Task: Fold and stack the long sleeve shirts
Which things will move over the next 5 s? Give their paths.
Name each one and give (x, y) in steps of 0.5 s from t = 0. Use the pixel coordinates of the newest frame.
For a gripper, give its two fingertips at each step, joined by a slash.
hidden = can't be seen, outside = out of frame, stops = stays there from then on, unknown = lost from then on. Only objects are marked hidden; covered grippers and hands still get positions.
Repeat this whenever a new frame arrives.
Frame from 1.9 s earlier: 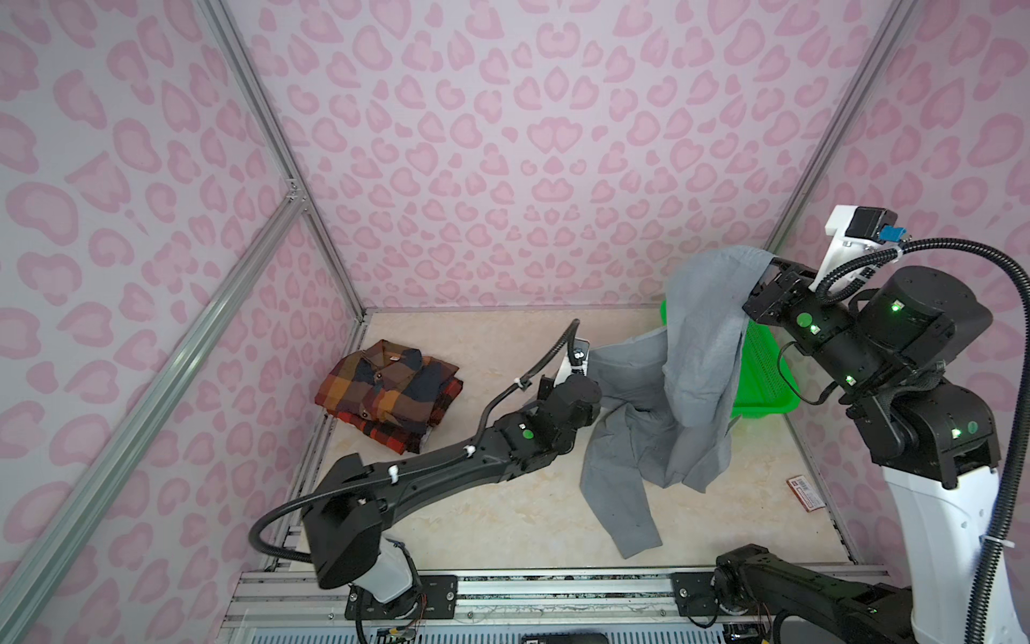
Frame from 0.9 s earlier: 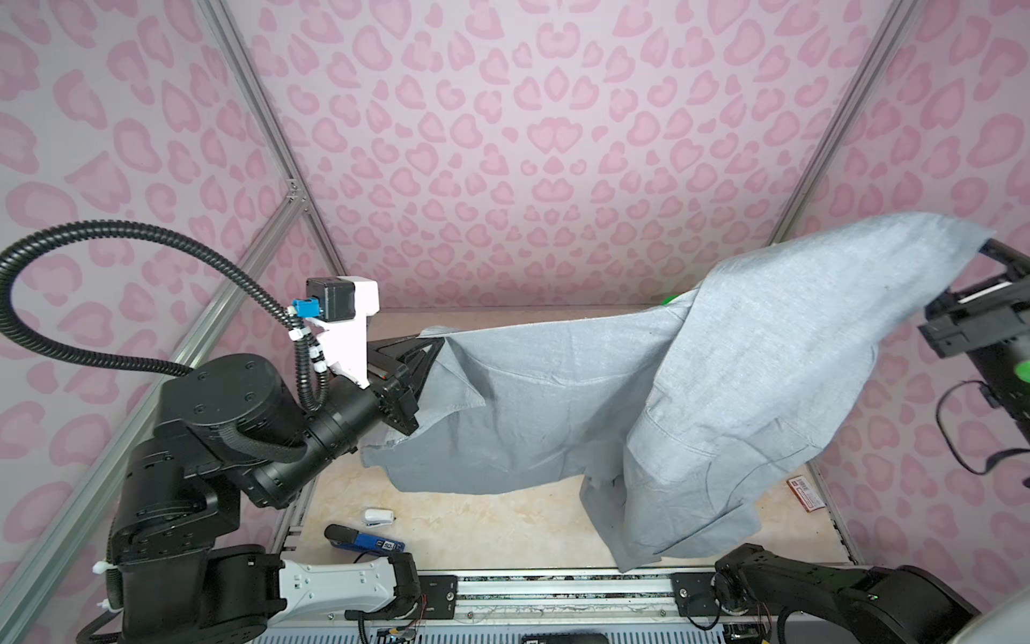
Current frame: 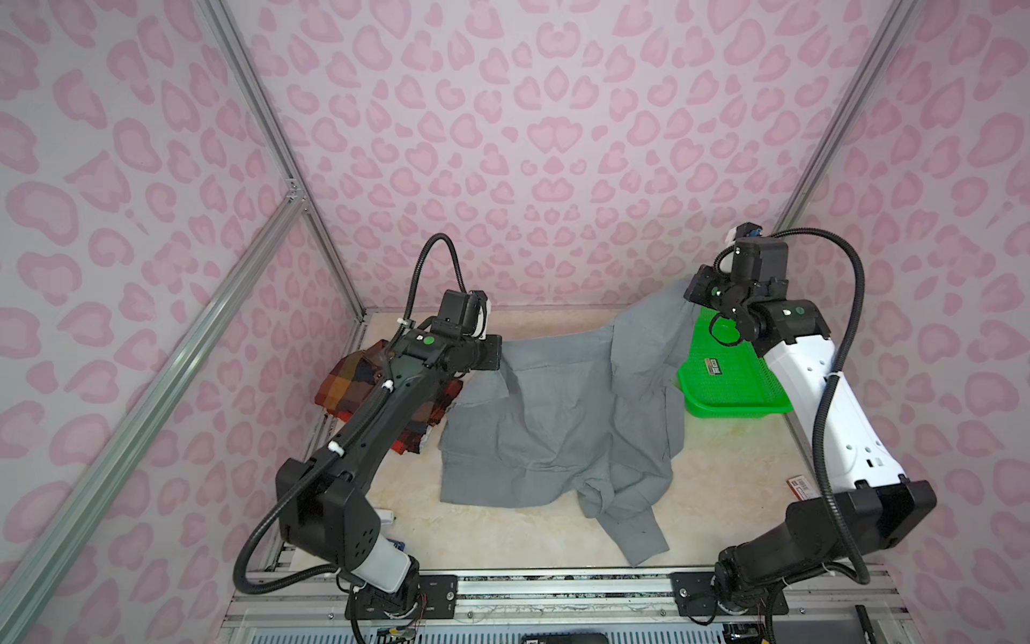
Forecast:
grey long sleeve shirt: (579, 415) (566, 415) (566, 418) (566, 420) (570, 423) (581, 437) (576, 440) (576, 440) (571, 433) (563, 424) (563, 425)
robot's left gripper: (493, 352)/(494, 352) (497, 328)/(502, 328) (472, 301)/(494, 297) (480, 377)/(502, 370) (479, 435)/(501, 428) (475, 466)/(498, 459) (505, 398)/(527, 394) (503, 401)/(513, 400) (499, 382)/(500, 382) (464, 323)/(486, 314) (466, 380)/(492, 367)
robot's right gripper: (699, 278)/(700, 278) (657, 285)/(658, 286) (632, 272)/(664, 278) (595, 374)/(621, 377) (607, 457)/(633, 465) (654, 477)/(683, 489) (643, 476)/(671, 486) (639, 468)/(667, 477) (646, 465)/(672, 474) (642, 470)/(668, 478) (644, 480)/(677, 488)

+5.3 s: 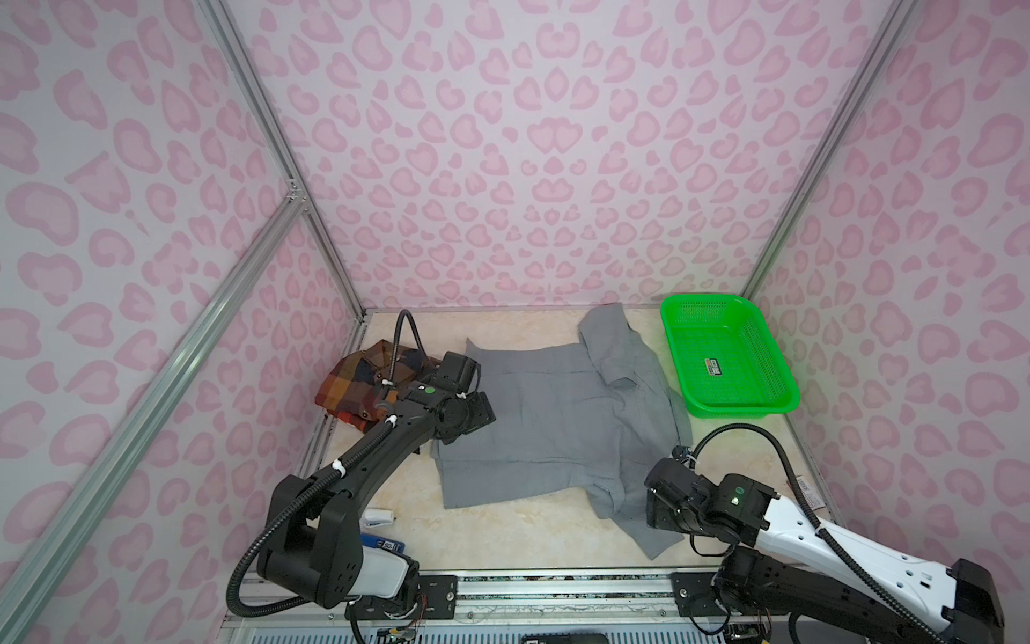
robot's left gripper: (461, 429)/(489, 414) (447, 474)/(475, 458) (442, 489)/(470, 473) (443, 484)/(471, 469) (439, 494)/(468, 477) (439, 501)/(465, 485) (461, 490)/(462, 490) (450, 485)/(451, 484) (438, 493)/(440, 492) (434, 490)/(435, 490) (435, 477)/(439, 475)
robot's right gripper: (649, 509)/(684, 514) (649, 538)/(673, 538) (654, 523)/(656, 523) (703, 452)/(704, 452) (740, 416)/(741, 416) (746, 409)/(747, 409) (759, 406)/(760, 405) (774, 388)/(776, 388) (748, 383)/(749, 383) (714, 358)/(715, 358) (695, 332)/(696, 332)

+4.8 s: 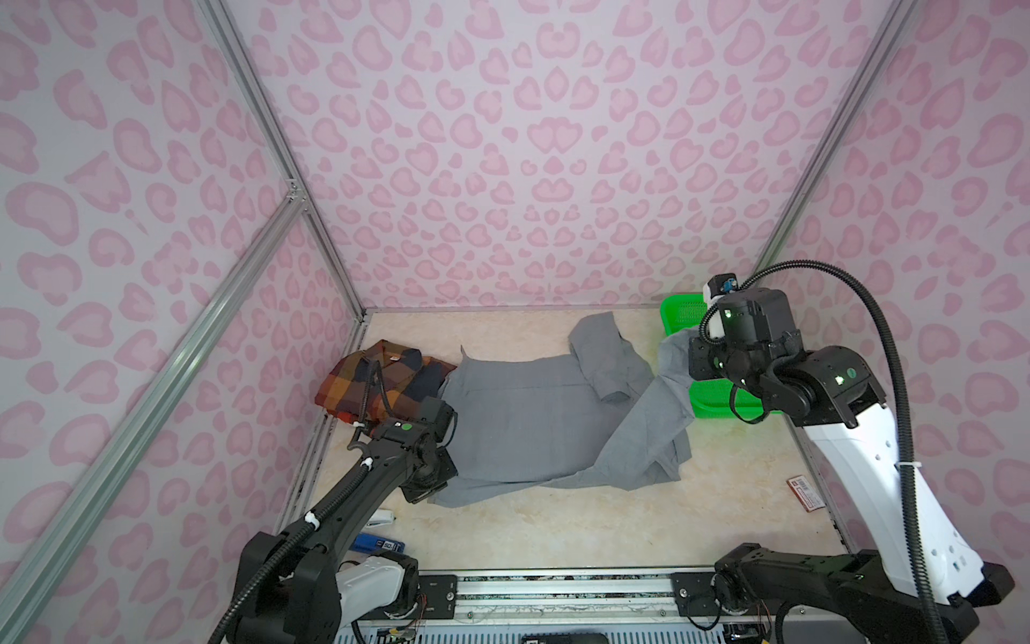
robot's left gripper: (434, 488)/(437, 487) (426, 465)/(435, 459) (400, 457)/(438, 430) (426, 458)/(463, 434) (436, 473)/(471, 450) (436, 482)/(470, 459) (436, 483)/(469, 459) (437, 489)/(470, 463) (431, 456)/(468, 434) stops
robot's right gripper: (701, 341)/(702, 341) (679, 323)/(680, 323) (659, 324)/(660, 324) (644, 329)/(650, 329) (640, 373)/(665, 374) (654, 440)/(672, 445) (676, 451)/(694, 459) (682, 448)/(702, 457) (640, 385)/(663, 386) (603, 362)/(620, 360) (611, 365)/(612, 365)

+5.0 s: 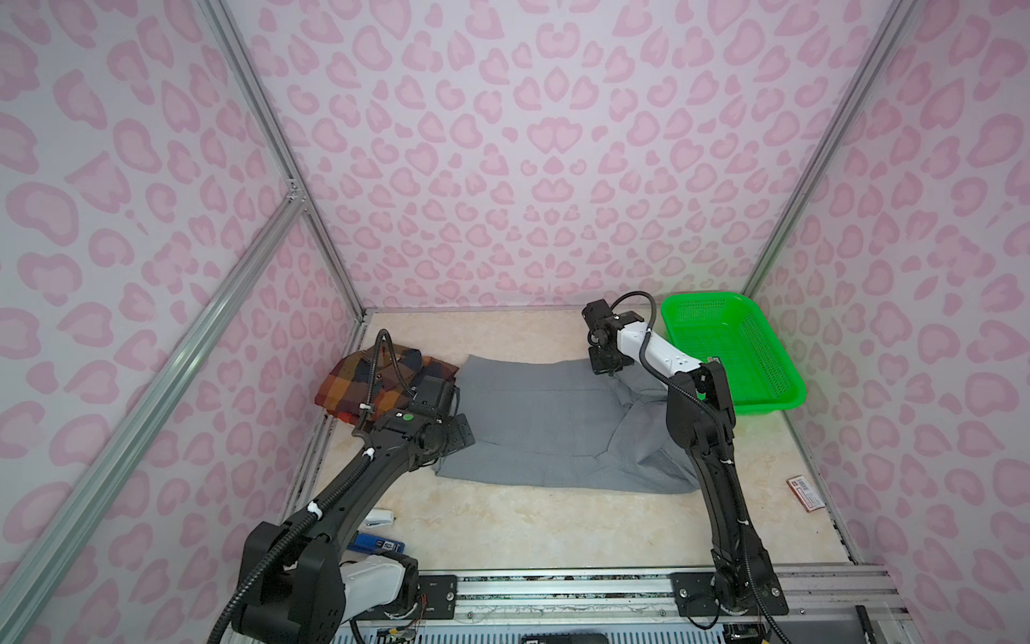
robot's left gripper: (424, 453)/(464, 436) (426, 444)/(466, 427) (427, 444)/(467, 427) (429, 448)/(469, 430) (446, 445)/(485, 428) (473, 428)/(511, 414) (477, 433)/(514, 420) (481, 450)/(518, 437) stops
robot's right gripper: (611, 366)/(611, 366) (624, 320)/(625, 320) (614, 278)/(615, 278) (598, 281)/(604, 284) (598, 322)/(620, 323) (633, 396)/(650, 401) (625, 393)/(625, 394) (619, 398)/(629, 398) (618, 369)/(631, 374) (600, 340)/(611, 345) (575, 351)/(589, 351)

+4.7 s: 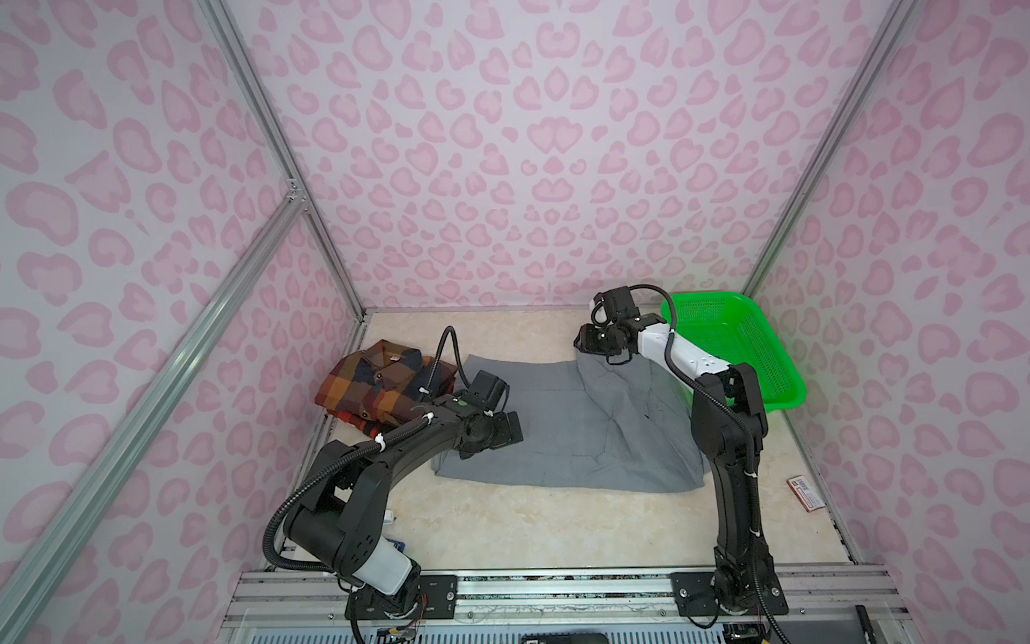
robot's left gripper: (480, 447)/(518, 435) (478, 447)/(516, 436) (477, 445)/(516, 434) (483, 434)/(520, 423) (508, 404)/(542, 392) (585, 369)/(621, 381) (580, 362)/(611, 372) (593, 361)/(594, 362) (583, 354)/(584, 355) (546, 352)/(547, 353) (507, 382)/(508, 383)
robot's right gripper: (577, 343)/(591, 345) (573, 353)/(577, 352) (580, 327)/(581, 327) (634, 333)/(634, 333) (636, 307)/(636, 307) (623, 322)/(623, 322) (619, 328)/(620, 328) (620, 332)/(620, 333) (623, 330)/(633, 334) (641, 364)/(653, 368) (639, 422)/(651, 428)

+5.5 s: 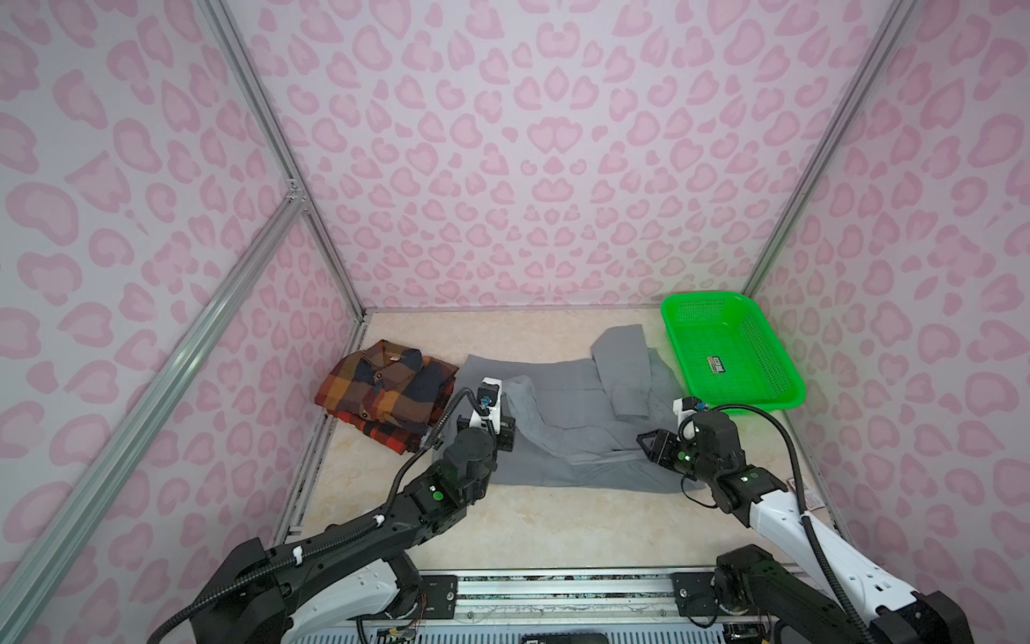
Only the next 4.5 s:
robot's left gripper: (498, 393)/(500, 393) (488, 382)/(489, 382) (469, 417)/(470, 417) (439, 420)/(465, 414) (434, 438)/(476, 426) (455, 465)/(485, 451) (467, 461)/(484, 453) (474, 435)/(474, 435) (449, 446)/(450, 446) (469, 394)/(470, 393)
robot's right gripper: (638, 438)/(650, 443) (638, 452)/(649, 457) (636, 464)/(648, 470) stops

